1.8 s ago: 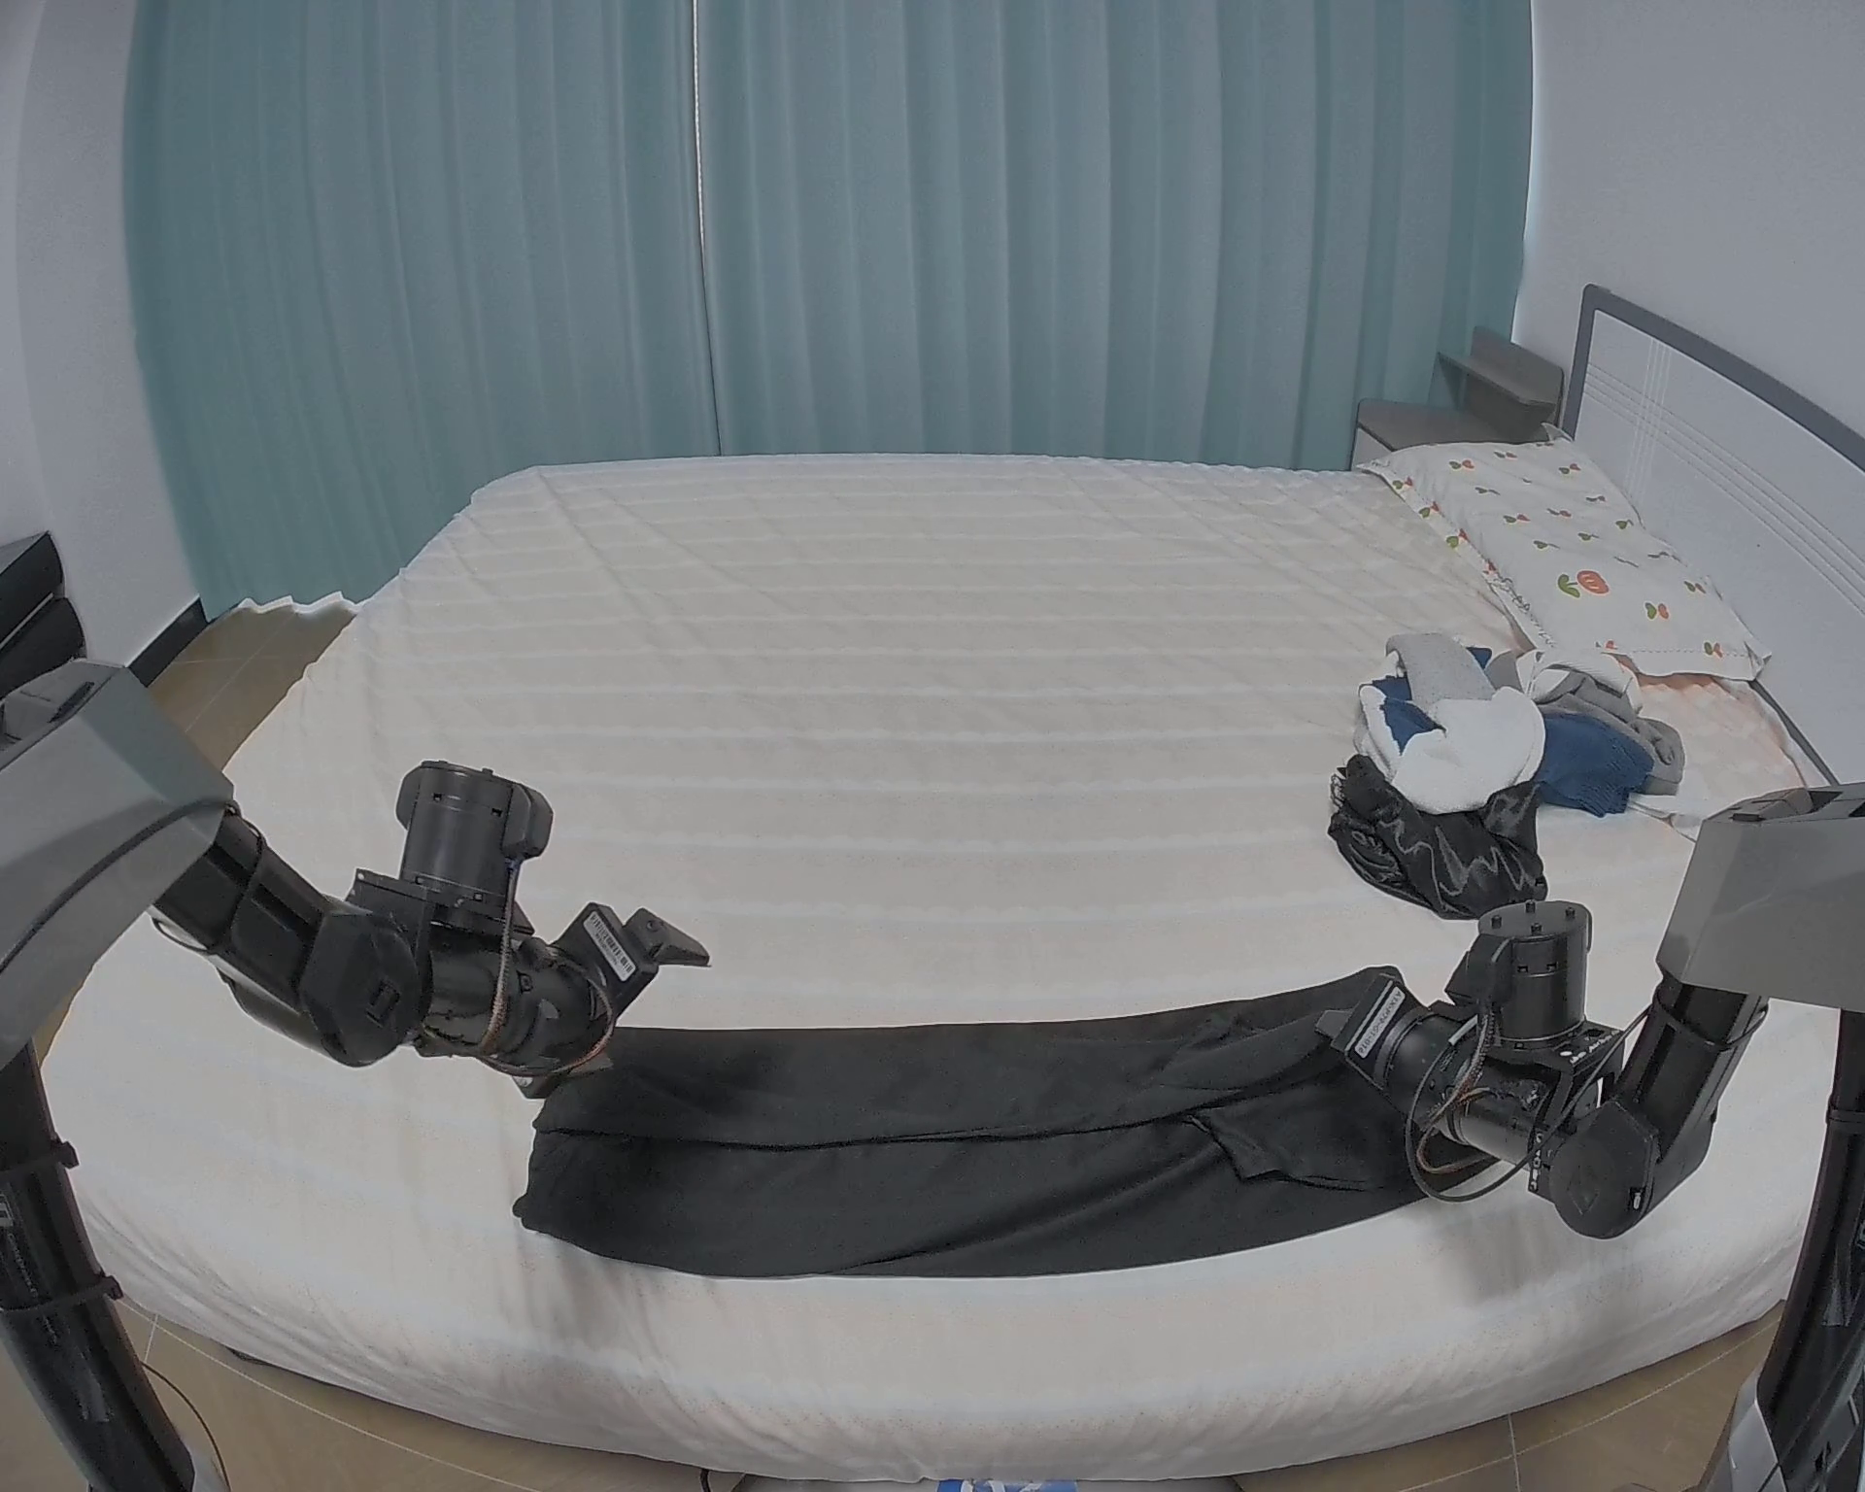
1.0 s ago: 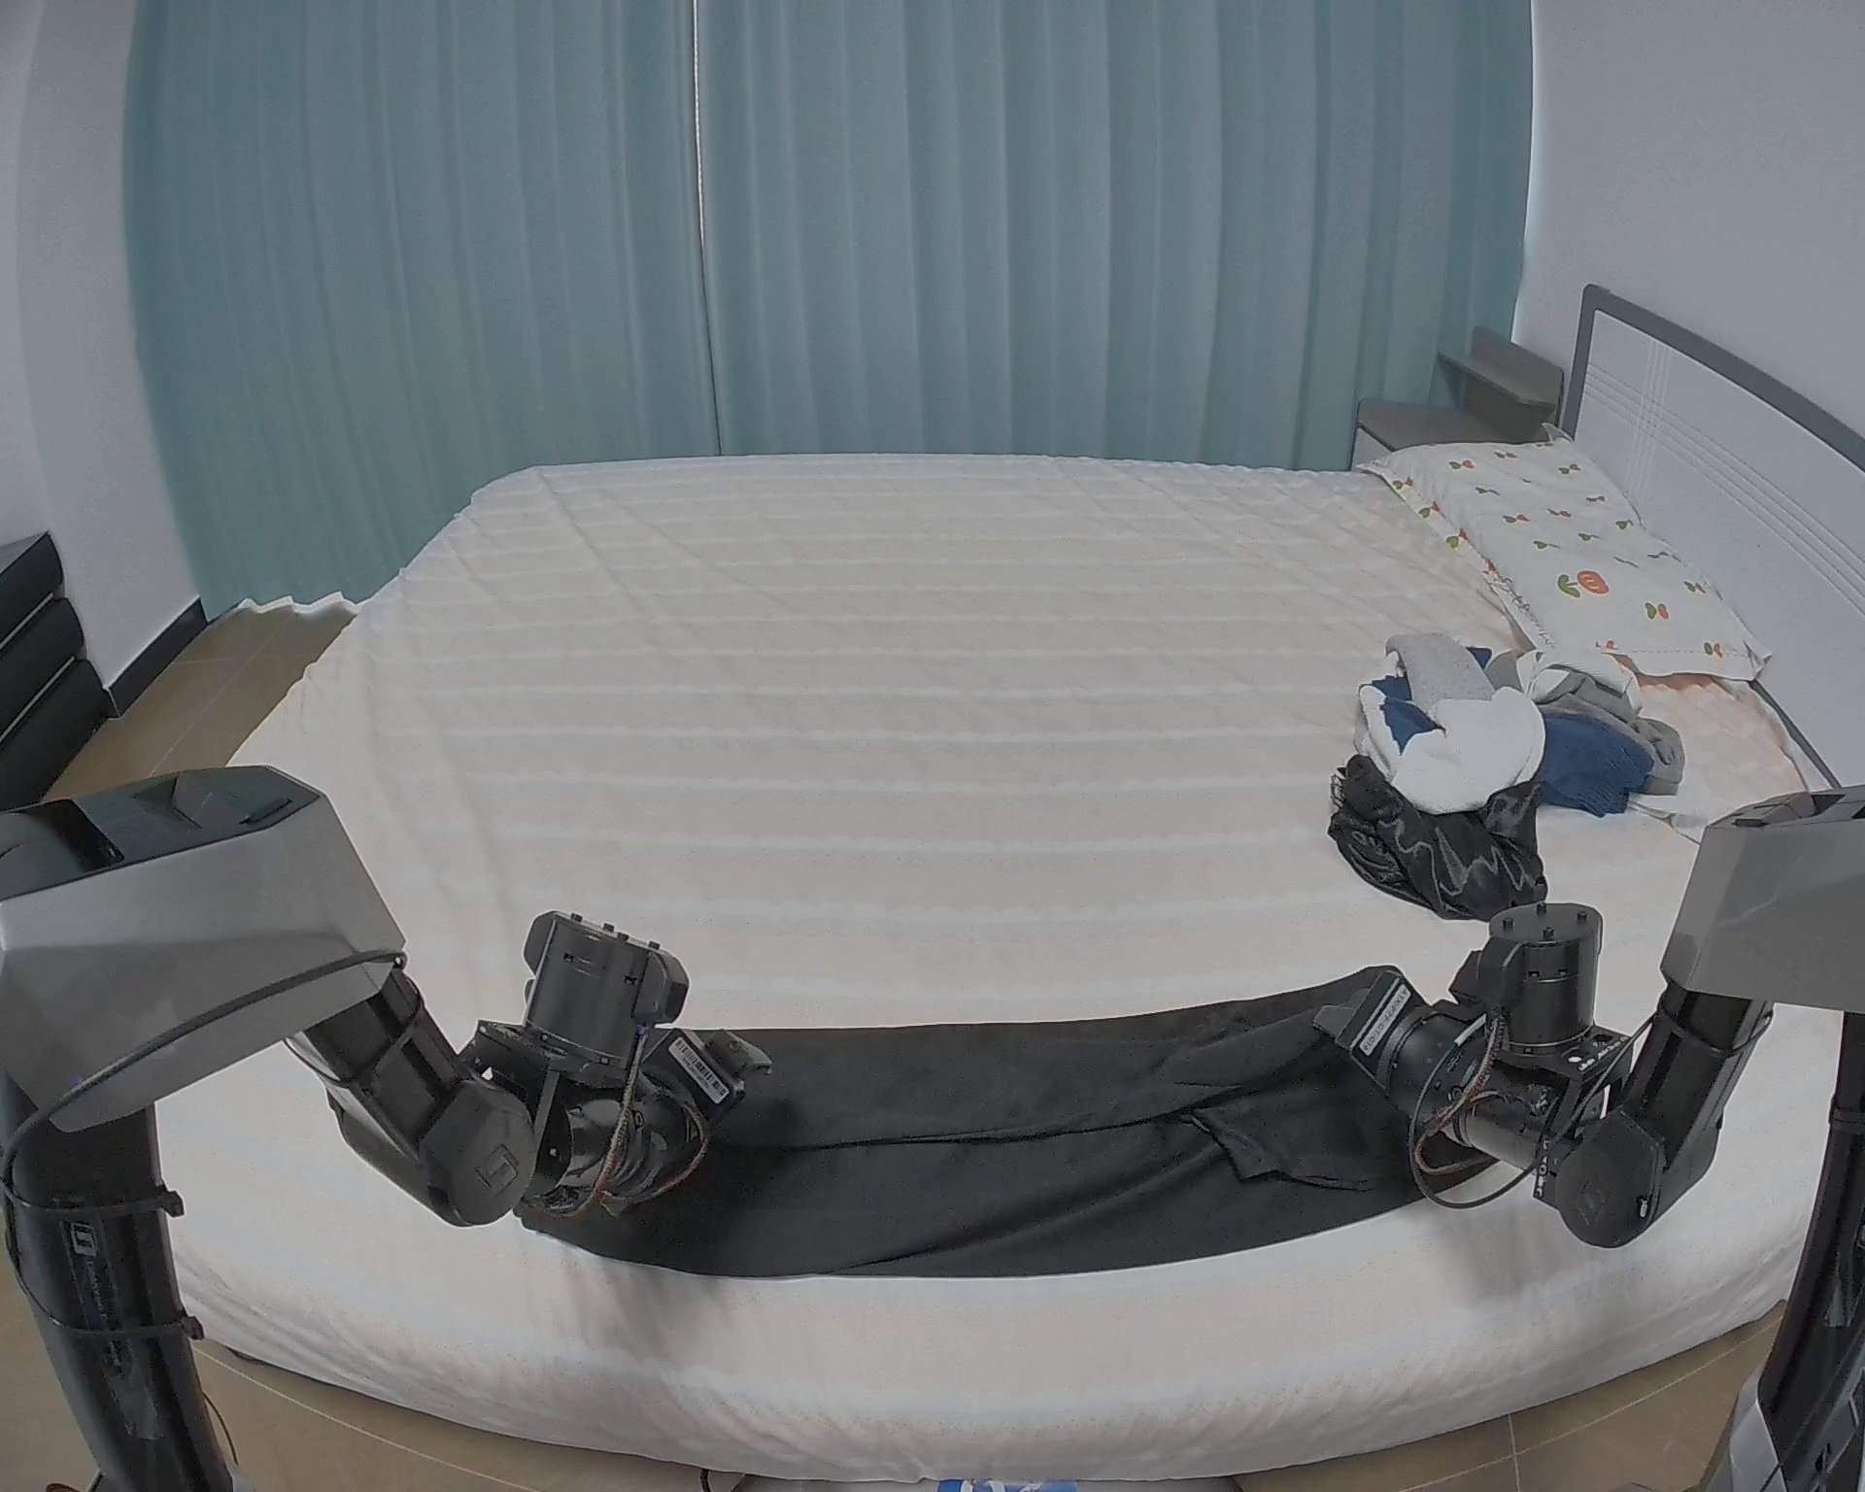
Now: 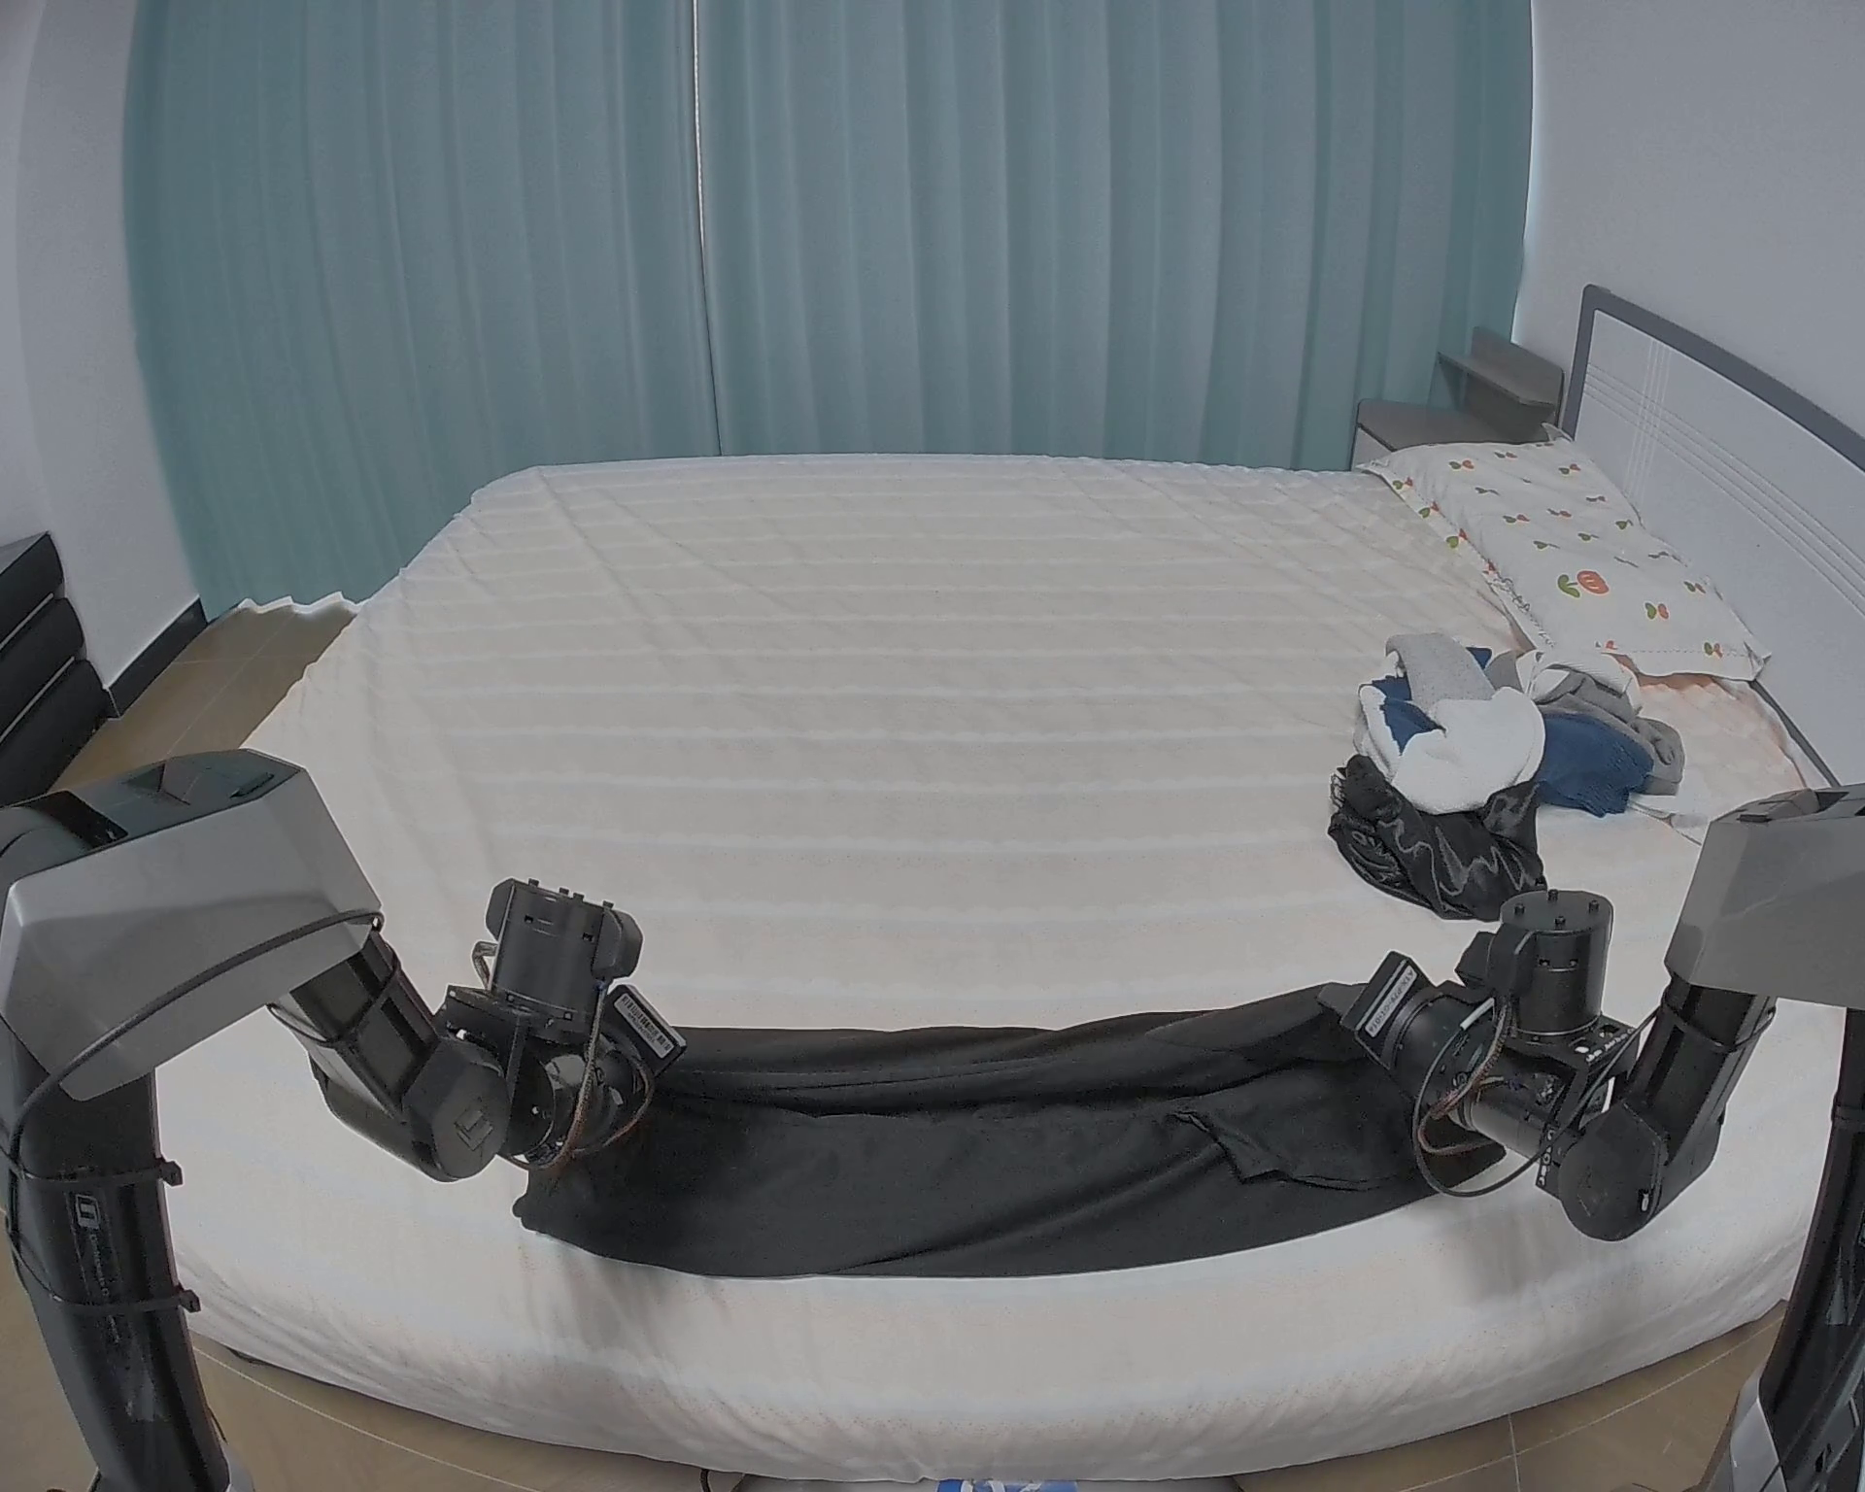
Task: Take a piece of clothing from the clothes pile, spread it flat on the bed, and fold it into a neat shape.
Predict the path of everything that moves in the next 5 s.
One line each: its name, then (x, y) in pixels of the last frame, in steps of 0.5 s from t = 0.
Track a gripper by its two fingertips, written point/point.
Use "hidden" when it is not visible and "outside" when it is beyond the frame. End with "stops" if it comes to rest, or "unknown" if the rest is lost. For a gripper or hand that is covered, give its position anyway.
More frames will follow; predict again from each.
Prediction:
black trousers: (1020, 1136) (1026, 1078) (1020, 1131) stops
robot's left gripper: (635, 1063)/(641, 1059) (636, 951)/(641, 946) (619, 1037)/(625, 1033) (621, 1126)/(630, 1122) (536, 1128)/(660, 1072) (524, 1073)/(634, 1004) (568, 1088)/(574, 1085) (534, 1107)/(562, 1093) (513, 1030)/(611, 954) (531, 1051)/(623, 978) (548, 1058)/(621, 1002)
robot's right gripper: (1332, 983)/(1336, 987) (1340, 834)/(1344, 838) (1357, 982)/(1362, 984) (1352, 1083)/(1357, 1085) (1359, 1021)/(1444, 1047) (1384, 939)/(1455, 986) (1381, 960)/(1449, 1007) (1380, 964)/(1448, 1012) (1361, 952)/(1426, 1005) (1343, 949)/(1401, 1000) (1339, 948)/(1395, 997)

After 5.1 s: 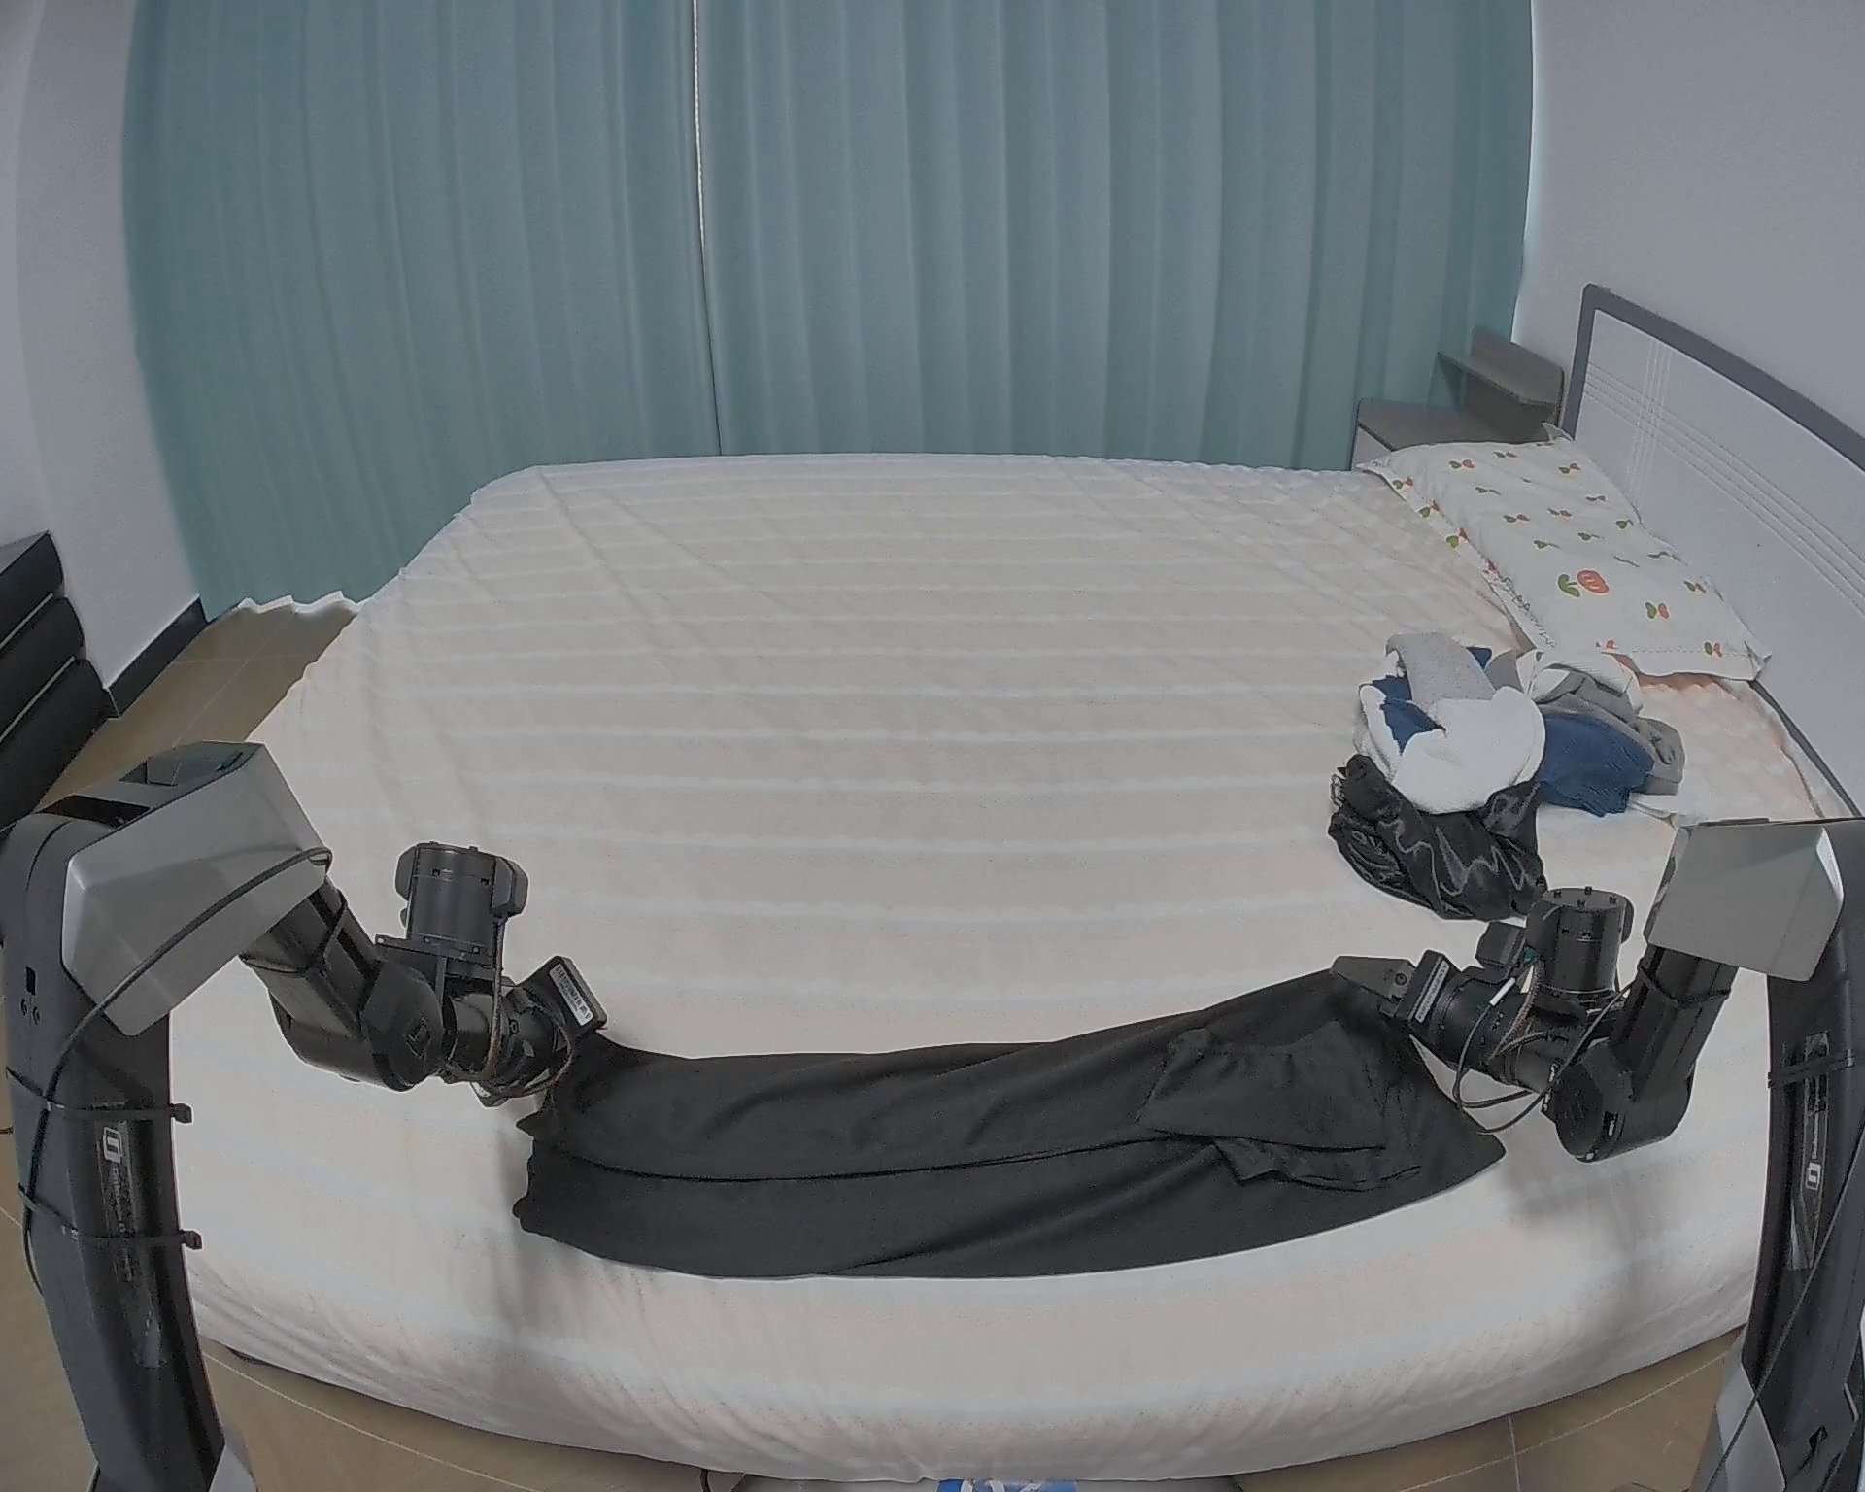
robot's left gripper: (567, 1047)/(603, 1019) (582, 1043)/(588, 1038) (581, 1052)/(588, 1047) (581, 1053)/(588, 1049) (581, 1053)/(587, 1048) (581, 1052)/(587, 1047) (577, 1059)/(583, 1054) (566, 1062)/(573, 1057) (512, 1089)/(603, 1014) (529, 1070)/(627, 1024) (551, 1117)/(651, 1086)
robot's right gripper: (1343, 954)/(1389, 994) (1382, 933)/(1384, 936) (1376, 920)/(1385, 932) (1357, 953)/(1406, 992) (1333, 1007)/(1387, 1030) (1357, 1039)/(1360, 1040) (1380, 1023)/(1383, 1024) (1366, 998)/(1416, 1028) (1374, 971)/(1420, 1012) stops

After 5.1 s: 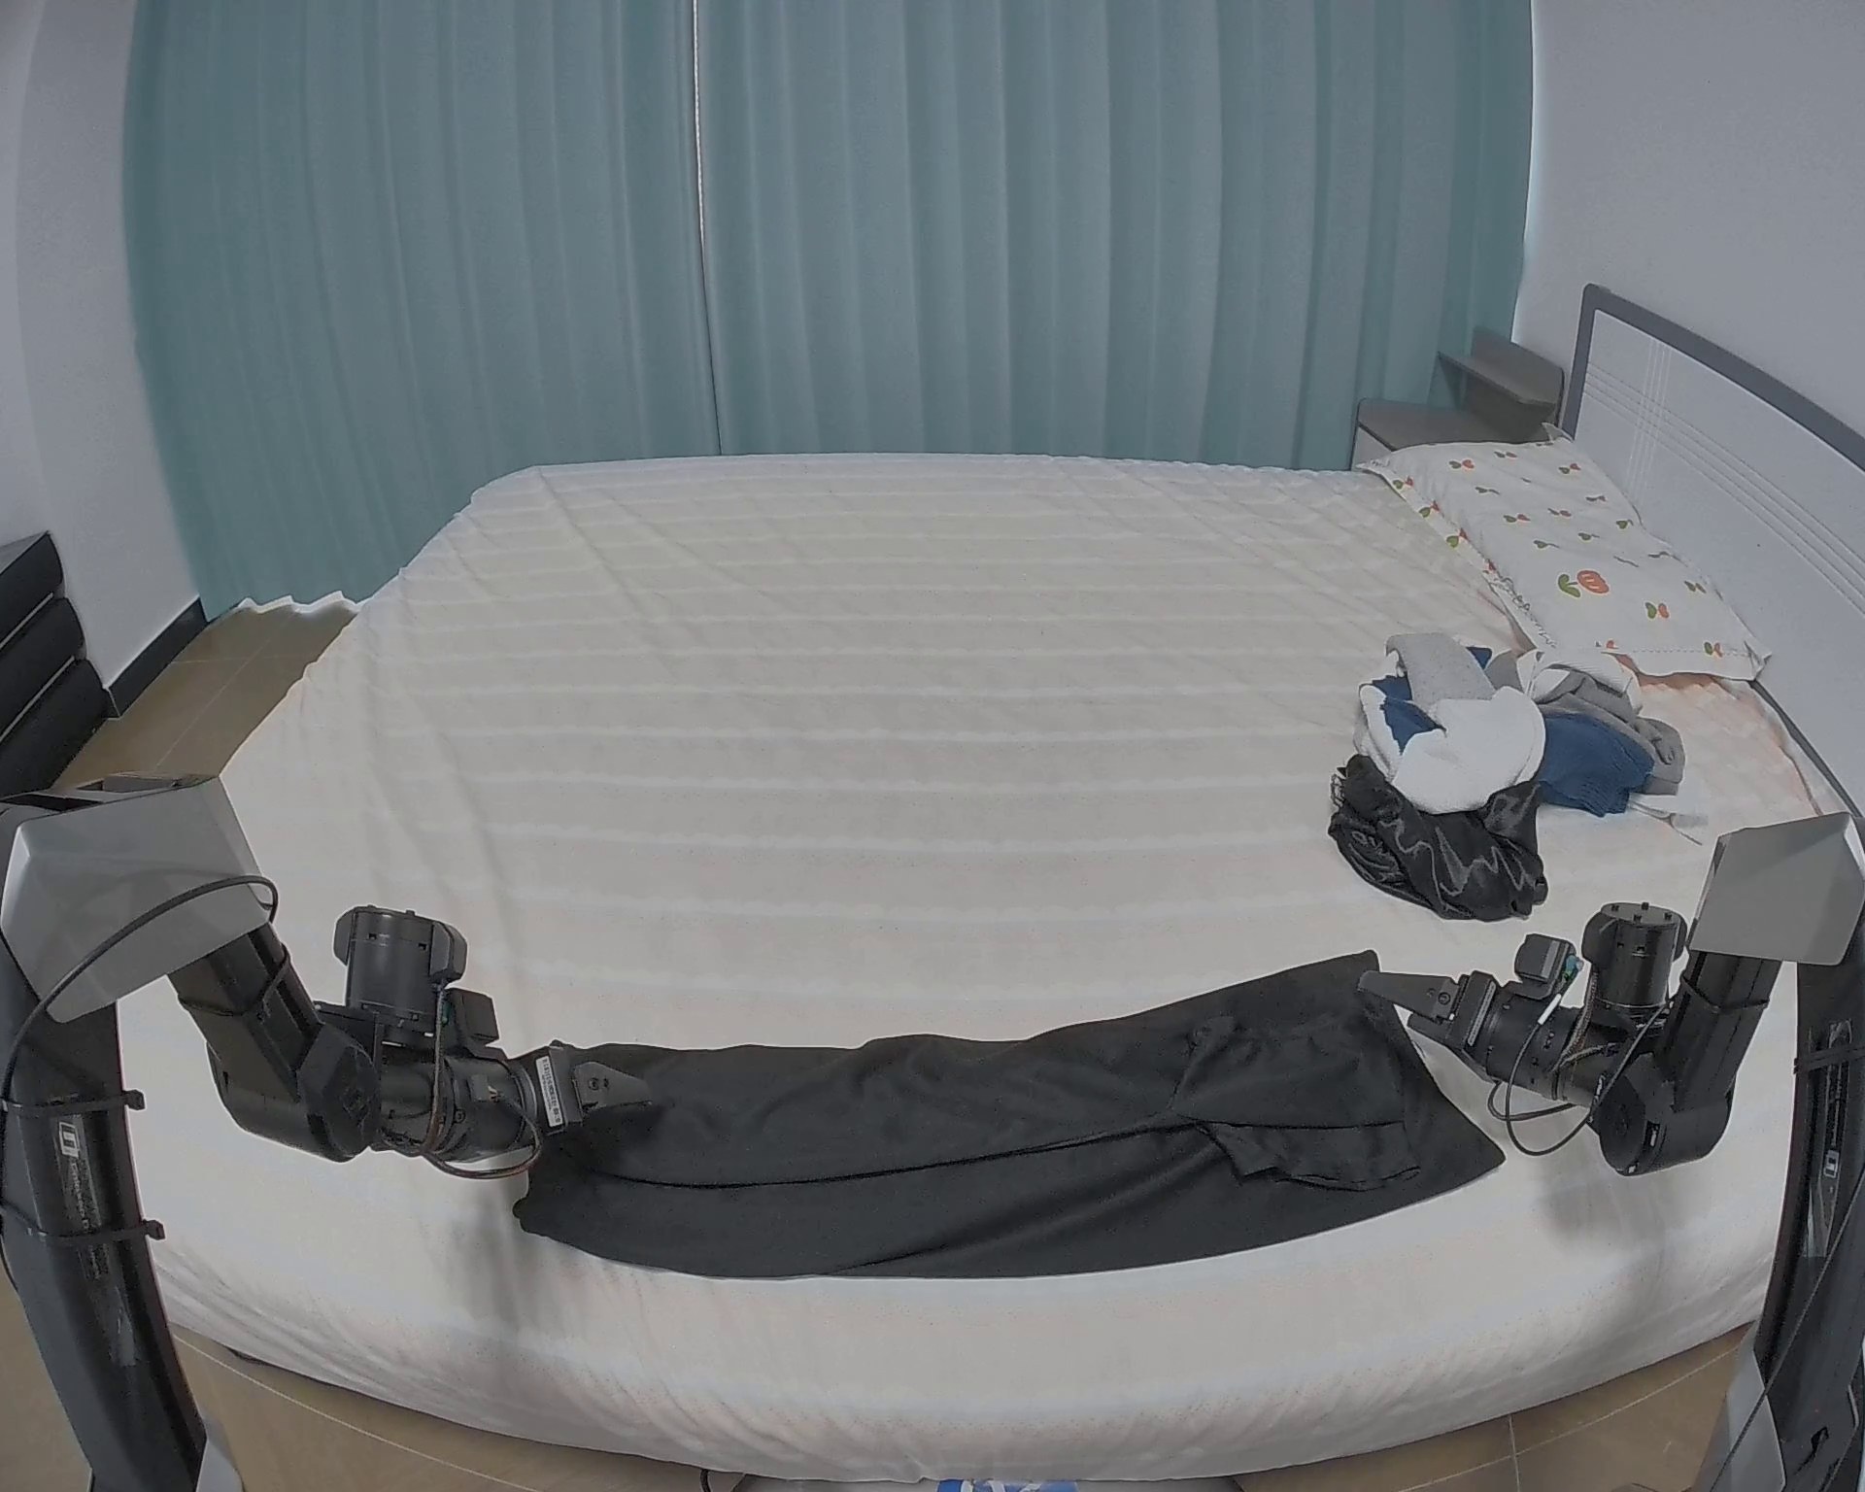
black trousers: (1020, 1134) (1018, 1107) (1001, 1094) (984, 1096) (972, 1102) (968, 1104) (968, 1104) (968, 1104) (968, 1104) (962, 1104) (950, 1098)
robot's left gripper: (548, 1125)/(648, 1093) (543, 1120)/(641, 1077) (559, 1088)/(652, 1031) (514, 1073)/(621, 1024) (478, 1029)/(594, 992) (508, 1056)/(609, 1018) (511, 1078)/(607, 1040) (497, 1084)/(593, 1047) (507, 1089)/(600, 1054) (537, 1071)/(548, 1067) (504, 1047)/(514, 1043)

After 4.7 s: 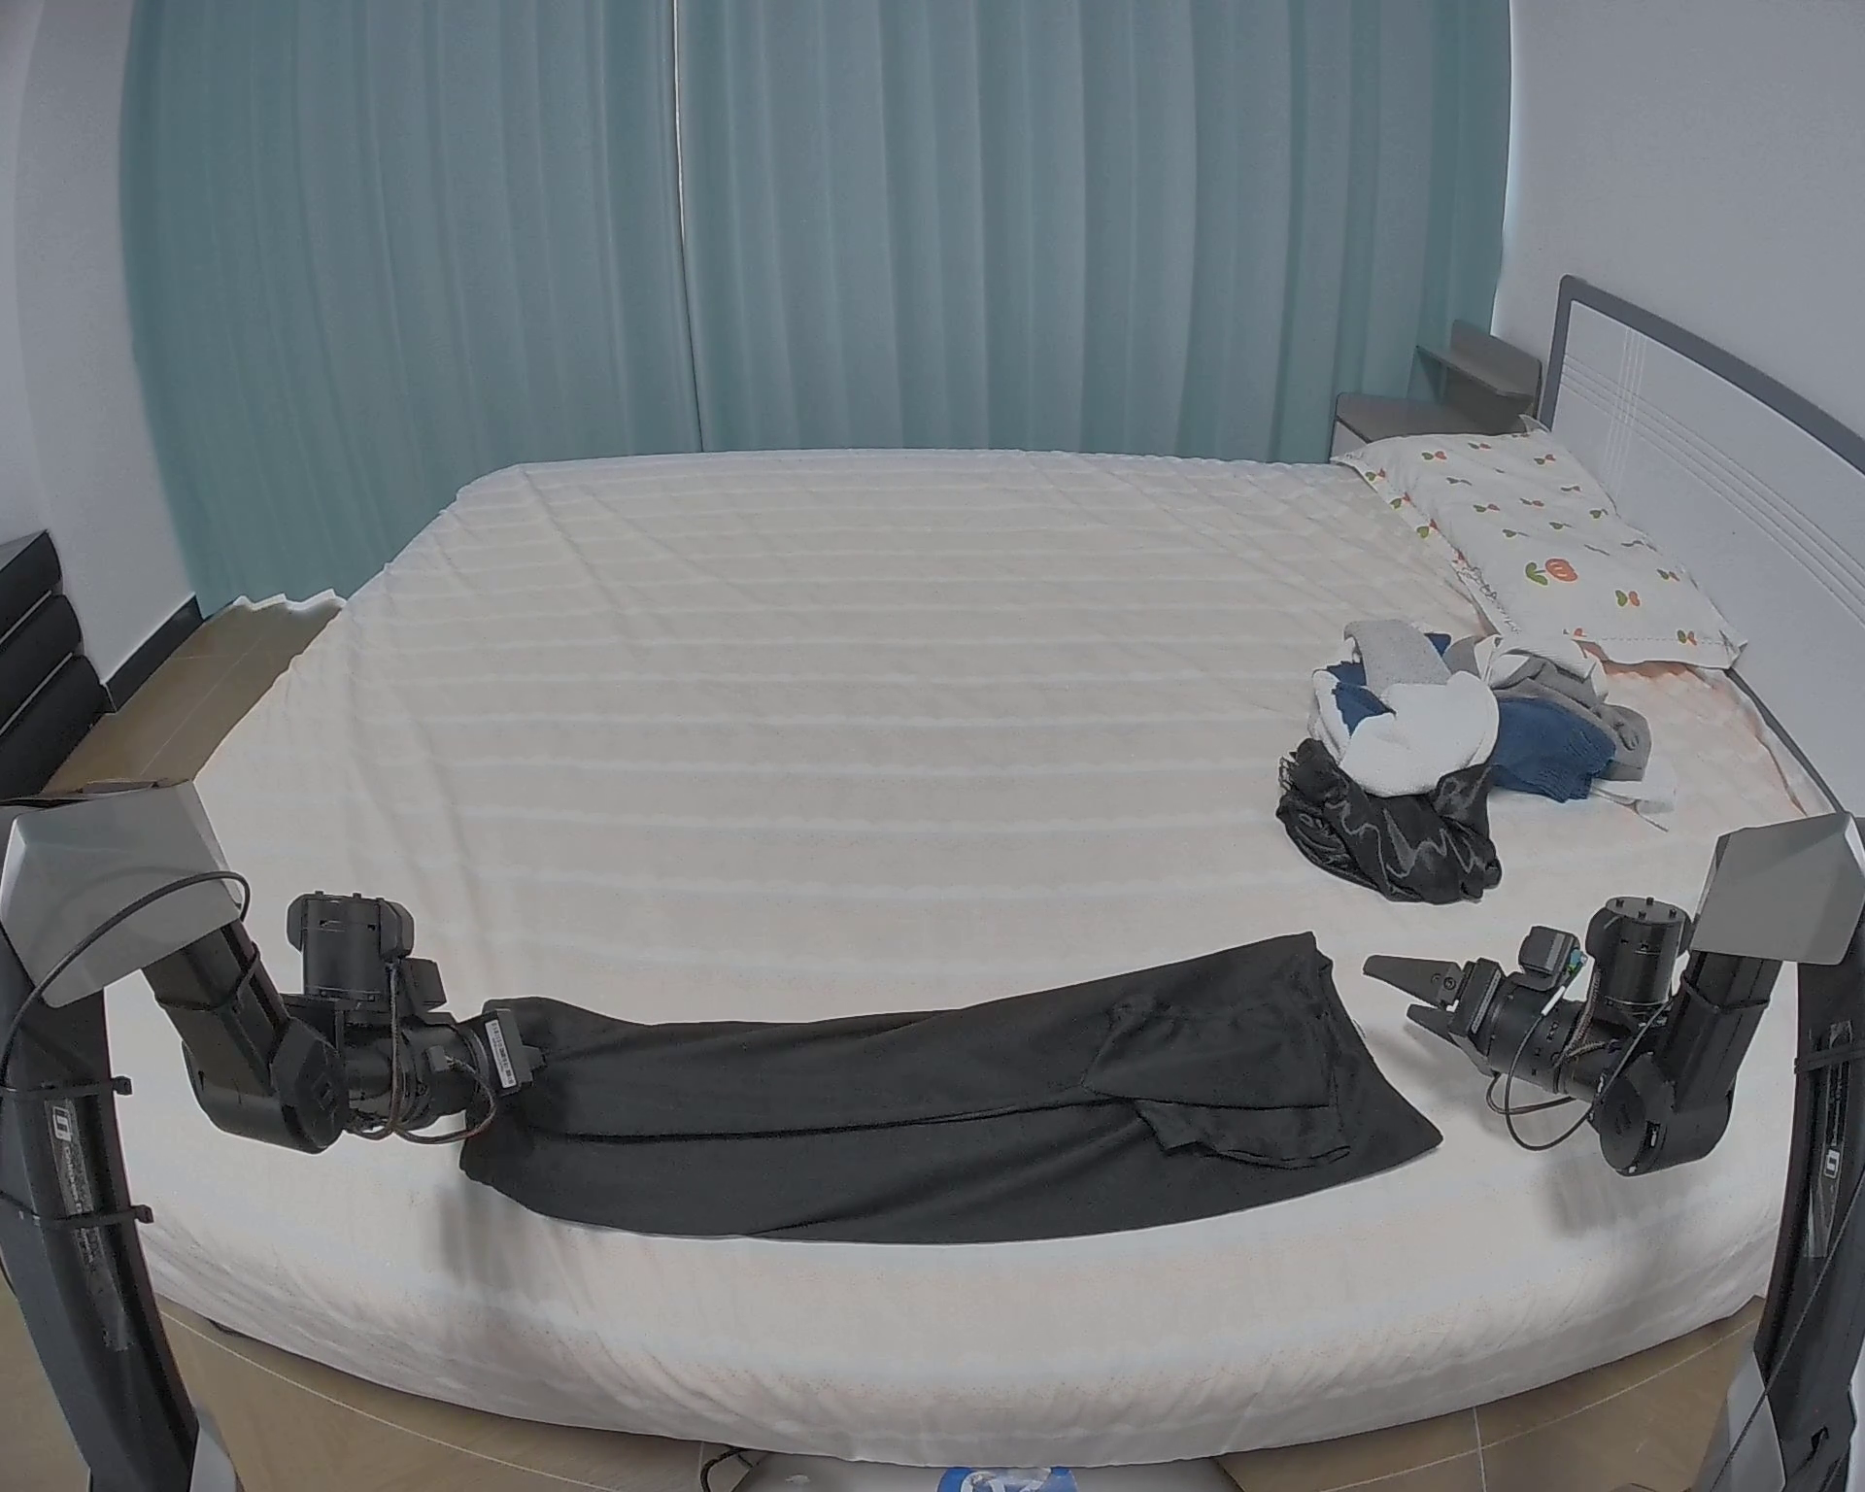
black trousers: (959, 1104) (942, 1093) (929, 1076) (927, 1059) (908, 1060) (867, 1063) (805, 1061) (743, 1058) (703, 1058) stops
robot's left gripper: (526, 1060)/(536, 1056) (494, 1040)/(504, 1036) (484, 1031)/(494, 1026) (486, 1006)/(495, 1000) (531, 990)/(540, 983) (566, 992)/(576, 986) (659, 974)/(671, 966) (769, 950)/(782, 942) (795, 945)/(807, 937) (804, 964)/(895, 908) (737, 1007)/(853, 929)

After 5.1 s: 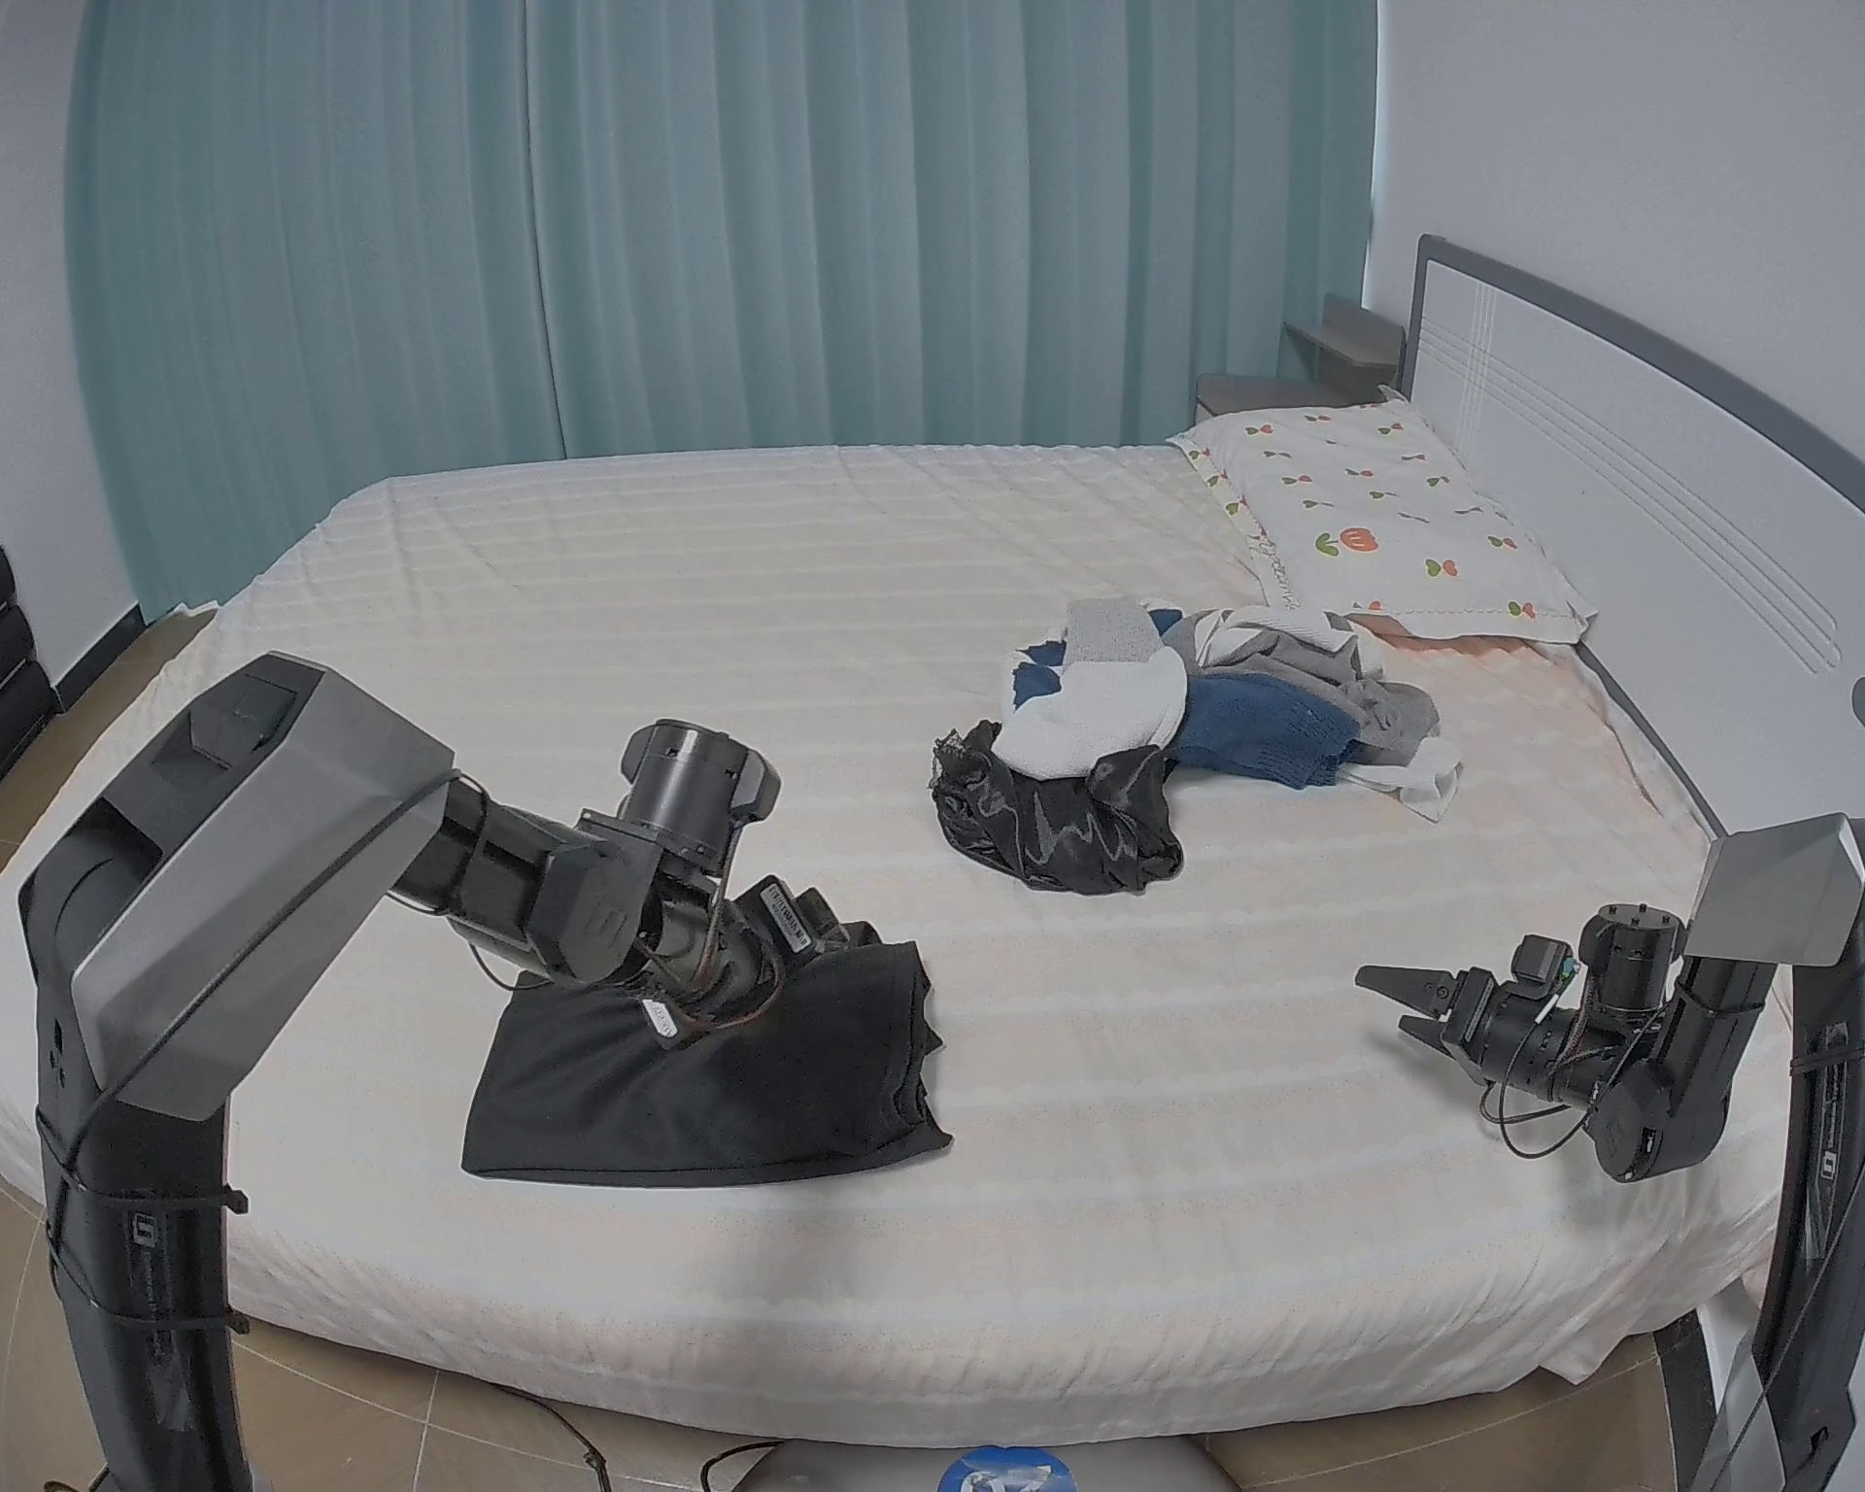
black trousers: (708, 1064) (714, 1026) (787, 1026) (860, 1026) (947, 1034) (1044, 1046) (1071, 1093) stops
robot's left gripper: (724, 1019)/(839, 940) (665, 1048)/(764, 953) (629, 1014)/(694, 897) (580, 1006)/(637, 889) (573, 1011)/(628, 894) (573, 1020)/(627, 903) (574, 1023)/(629, 907) stops
robot's right gripper: (1368, 965)/(1409, 1011) (1368, 964)/(1409, 1011) (1364, 959)/(1405, 1002) (1360, 960)/(1402, 1004) (1351, 959)/(1394, 1002) (1323, 959)/(1375, 1000) (1262, 943)/(1325, 986) (1234, 943)/(1283, 974) (1279, 943)/(1282, 946) (1290, 946)/(1296, 950) (1267, 961)/(1320, 1006)

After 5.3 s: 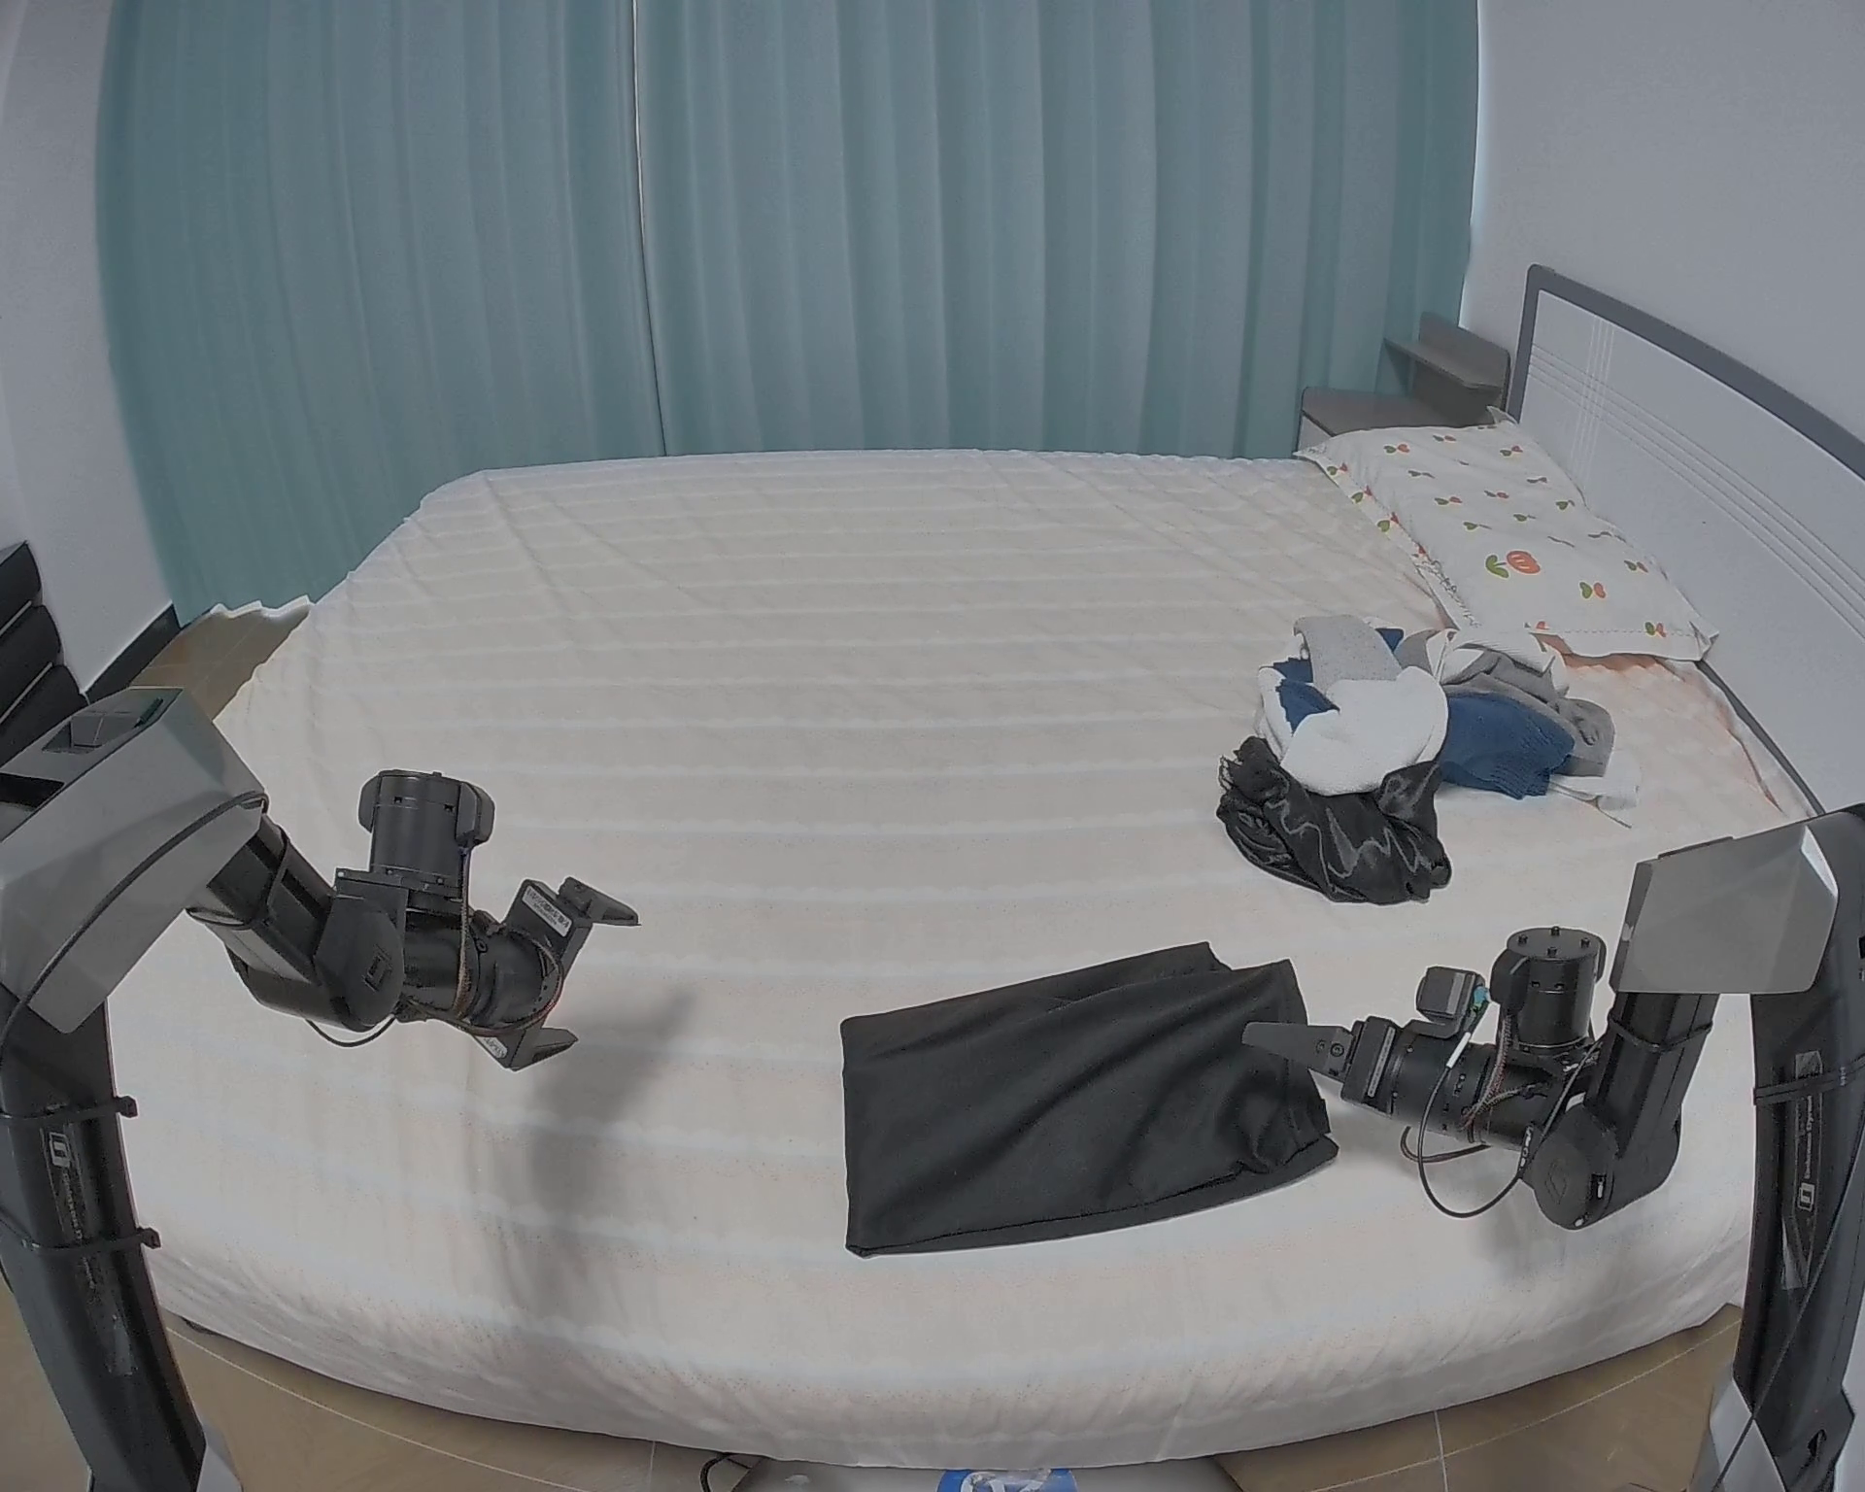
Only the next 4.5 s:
black trousers: (1078, 1104) (1072, 1064) (1069, 1058) (1072, 1058) (1079, 1059) (1085, 1062) (1088, 1067) (1092, 1085) (1096, 1103) (1096, 1102)
robot's right gripper: (1254, 1020)/(1313, 1049) (1260, 1030)/(1321, 1051) (1255, 1039)/(1316, 1058) (1299, 1061)/(1303, 1061) (1331, 1090)/(1335, 1090) (1346, 1093)/(1349, 1093) (1322, 1085)/(1378, 1081) (1306, 963)/(1369, 997) (1289, 967)/(1306, 978) (1306, 941)/(1309, 944)

